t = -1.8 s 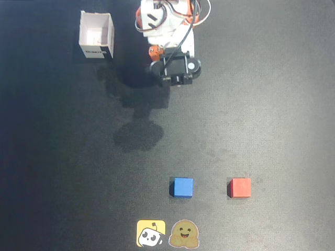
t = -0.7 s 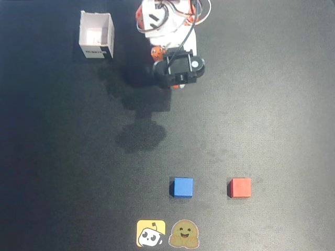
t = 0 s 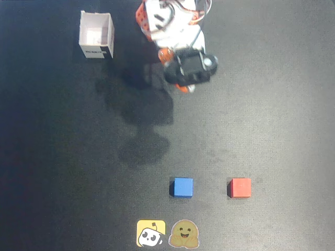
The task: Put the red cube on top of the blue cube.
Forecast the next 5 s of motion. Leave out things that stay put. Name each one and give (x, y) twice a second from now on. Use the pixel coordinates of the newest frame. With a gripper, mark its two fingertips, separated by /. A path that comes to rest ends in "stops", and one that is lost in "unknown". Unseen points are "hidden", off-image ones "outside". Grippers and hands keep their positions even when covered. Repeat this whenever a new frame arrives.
gripper: (187, 92)/(187, 92) (205, 117)/(205, 117) (220, 147)/(220, 147) (229, 168)/(229, 168) (246, 181)/(230, 187) (252, 187)/(227, 196) (257, 183)/(232, 192) (256, 185)/(232, 194) (255, 188)/(231, 196) (252, 186)/(234, 191) (250, 186)/(236, 189)

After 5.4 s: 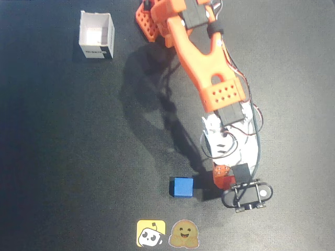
red cube: (233, 185) (205, 180) (177, 174) (179, 178) (181, 183) (185, 186) stops
gripper: (241, 184)/(227, 186) (219, 178)/(204, 179) (189, 177)/(174, 176) (187, 179)/(172, 177) (190, 183)/(175, 182) (195, 187)/(180, 186) (196, 187)/(181, 187) (193, 187)/(178, 187) (193, 186)/(177, 186) (193, 188)/(164, 187) (196, 159)/(172, 160)

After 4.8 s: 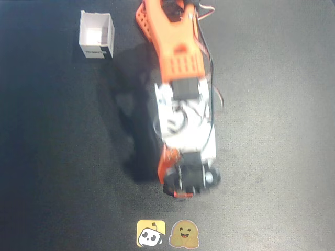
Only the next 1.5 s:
gripper: (197, 182)/(167, 183) (186, 125)/(177, 126) (185, 100)/(184, 100) (184, 90)/(184, 90)

